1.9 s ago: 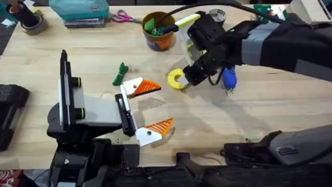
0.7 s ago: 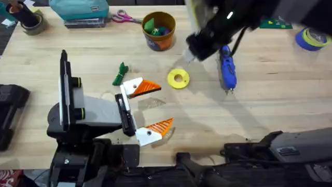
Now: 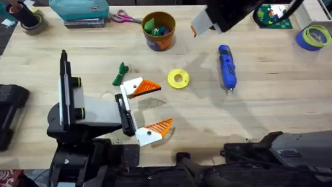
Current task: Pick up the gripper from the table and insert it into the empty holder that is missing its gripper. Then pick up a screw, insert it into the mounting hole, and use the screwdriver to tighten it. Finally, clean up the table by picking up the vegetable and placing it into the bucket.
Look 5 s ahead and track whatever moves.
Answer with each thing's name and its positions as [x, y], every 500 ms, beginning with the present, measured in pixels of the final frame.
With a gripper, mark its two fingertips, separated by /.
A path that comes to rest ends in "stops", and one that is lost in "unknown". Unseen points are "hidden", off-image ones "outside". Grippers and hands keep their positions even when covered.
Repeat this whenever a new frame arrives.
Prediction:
right gripper: [195, 35]/[196, 34] [165, 47]/[167, 45] [133, 71]/[135, 70] [130, 98]/[132, 96] [132, 93]/[133, 91] [134, 89]/[135, 87] stops

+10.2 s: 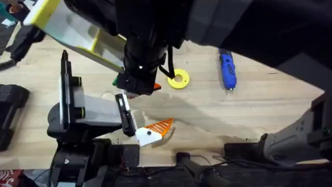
small black screw: hidden hidden hidden hidden [135, 87] [135, 87] [135, 87] [135, 87] [135, 87] [137, 93] [139, 99]
left gripper: [161, 87]/[173, 118] [161, 87]/[173, 118] [161, 88]/[173, 118] [162, 88]/[173, 119] [162, 88]/[173, 119] [162, 88]/[173, 119] [162, 88]/[173, 119] [162, 88]/[173, 119] [162, 88]/[173, 119] [164, 93]/[171, 113] [166, 98]/[169, 106]
right gripper: [134, 88]/[136, 86] [133, 90]/[136, 85] [131, 101]/[140, 74] [131, 96]/[141, 66] [135, 83]/[147, 53] [158, 74]/[168, 46] [179, 83]/[182, 53] [191, 98]/[185, 66] [191, 98]/[185, 66] [195, 85]/[199, 59] [200, 72]/[212, 52]

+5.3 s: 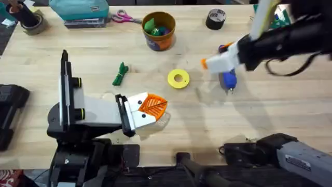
blue electric screwdriver: [227, 68] [227, 68] [227, 68] [227, 68] [227, 68] [227, 68] [227, 68] [228, 68] [233, 54] [224, 32] [190, 15]
right gripper: [202, 64]/[220, 47] [218, 50]/[245, 40] [223, 44]/[255, 39] [219, 58]/[246, 55] [214, 63]/[237, 60] [211, 65]/[235, 62] [212, 65]/[234, 62] [216, 64]/[233, 62] [224, 47]/[238, 45] [230, 30]/[244, 29] outside

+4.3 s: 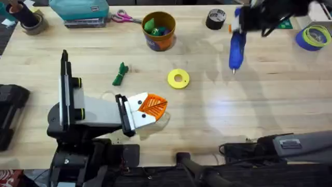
blue electric screwdriver: [238, 39] [203, 22] [169, 4] [144, 2] [129, 11] [124, 22] [120, 30] [118, 33] [115, 36] [114, 39] [113, 43]
right gripper: [230, 30]/[244, 29] outside outside outside outside outside [98, 9]/[108, 3] [101, 24]/[106, 10] [103, 40]/[104, 17] [106, 52]/[104, 25] [108, 59]/[105, 32]

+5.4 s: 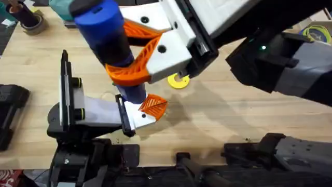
blue electric screwdriver: [110, 49] [110, 51] [113, 54] [114, 56] stops
right gripper: [106, 64]/[103, 38] [104, 65]/[102, 40] [107, 68]/[104, 43] stops

